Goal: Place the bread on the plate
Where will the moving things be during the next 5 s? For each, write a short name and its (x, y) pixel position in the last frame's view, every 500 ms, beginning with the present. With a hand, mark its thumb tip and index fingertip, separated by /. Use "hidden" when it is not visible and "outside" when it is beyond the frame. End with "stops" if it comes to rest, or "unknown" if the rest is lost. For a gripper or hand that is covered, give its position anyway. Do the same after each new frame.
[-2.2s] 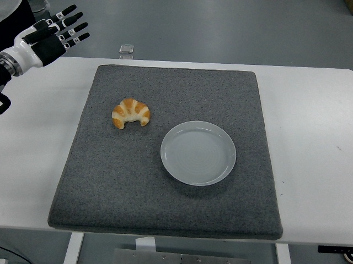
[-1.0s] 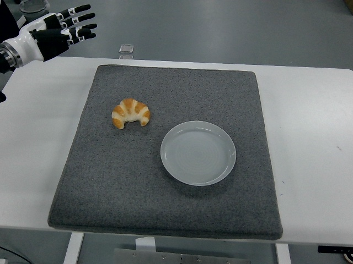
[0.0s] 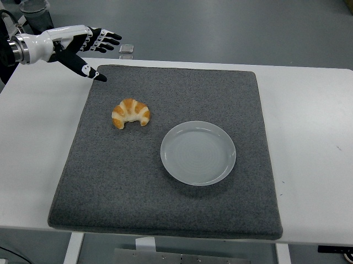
croissant: (131, 113) (131, 113) (131, 113) (131, 113) (131, 113) (131, 113) (131, 114) (130, 116) (126, 109) (120, 84) (122, 43)
black and white robot hand: (106, 80)/(121, 38) (115, 93)/(136, 51) (127, 110)/(149, 71) (131, 120)/(153, 83) (133, 125)/(153, 90) (135, 126)/(155, 93) (136, 125)/(153, 101) (137, 124)/(149, 113) (134, 115)/(146, 106) (129, 92)/(142, 82) (132, 53)/(147, 42)

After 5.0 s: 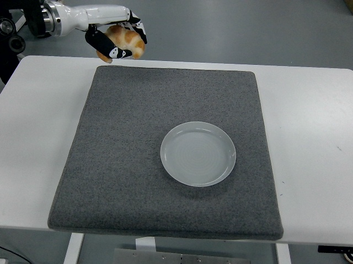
croissant: (121, 43) (154, 44) (190, 64) (198, 90) (195, 123) (194, 135) (194, 144) (192, 148) (191, 146) stops
black and white robot hand: (131, 53)/(146, 43) (164, 57)/(182, 47) (199, 78)/(219, 69) (206, 102)/(225, 96) (202, 132)/(218, 127) (200, 144)/(216, 139) (200, 153)/(216, 147) (199, 157)/(213, 151) (193, 159)/(218, 140) (181, 147)/(213, 110) (152, 94)/(172, 48)

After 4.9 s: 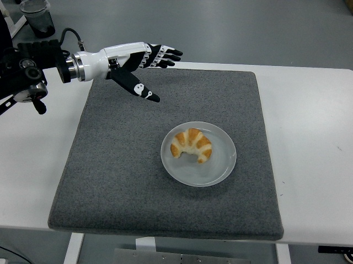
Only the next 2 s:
black and white robot hand: (159, 101)/(182, 54) (125, 68)/(134, 27) (99, 43)/(95, 17) (89, 39)/(89, 19) (90, 41)/(90, 23)

